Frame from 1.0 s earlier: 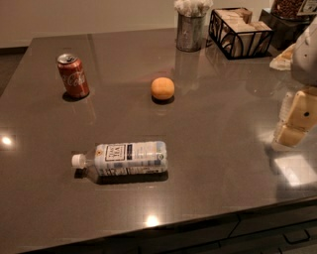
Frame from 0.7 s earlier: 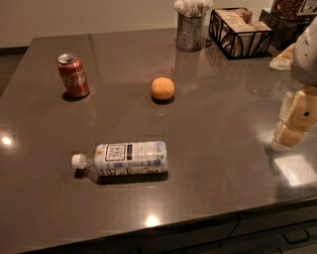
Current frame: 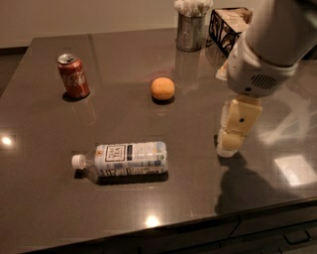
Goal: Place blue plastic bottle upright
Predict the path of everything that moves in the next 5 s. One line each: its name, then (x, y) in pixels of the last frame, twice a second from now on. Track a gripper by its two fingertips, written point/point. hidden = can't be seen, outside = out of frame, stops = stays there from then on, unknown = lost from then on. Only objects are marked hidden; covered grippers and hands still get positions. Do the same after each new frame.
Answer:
clear plastic bottle with blue and white label: (125, 159) (125, 159) (125, 159) (125, 159) (125, 159) (125, 157) (125, 152) (123, 132) (123, 117) (130, 107) (140, 101)
robot gripper with tan fingers: (225, 153)/(218, 76) (182, 165)/(181, 89) (145, 183)/(148, 103) (123, 196)/(127, 116) (109, 198)/(114, 126) (109, 182)/(112, 144) (110, 169)/(114, 140) (108, 144)/(113, 116) (105, 125)/(111, 98) (111, 112)/(123, 85) (122, 104)/(136, 82)

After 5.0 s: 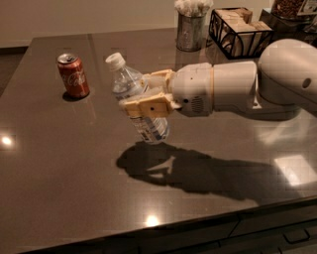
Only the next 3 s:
clear plastic bottle with blue and white label: (140, 101) (151, 97) (161, 94) (171, 96) (178, 98) stops
robot gripper with tan fingers: (122, 104)/(136, 82) (136, 100)/(151, 79) (149, 96)/(164, 76) (160, 95)/(175, 77) (167, 96)/(183, 78) (167, 102)/(187, 78) (163, 116)/(195, 72)

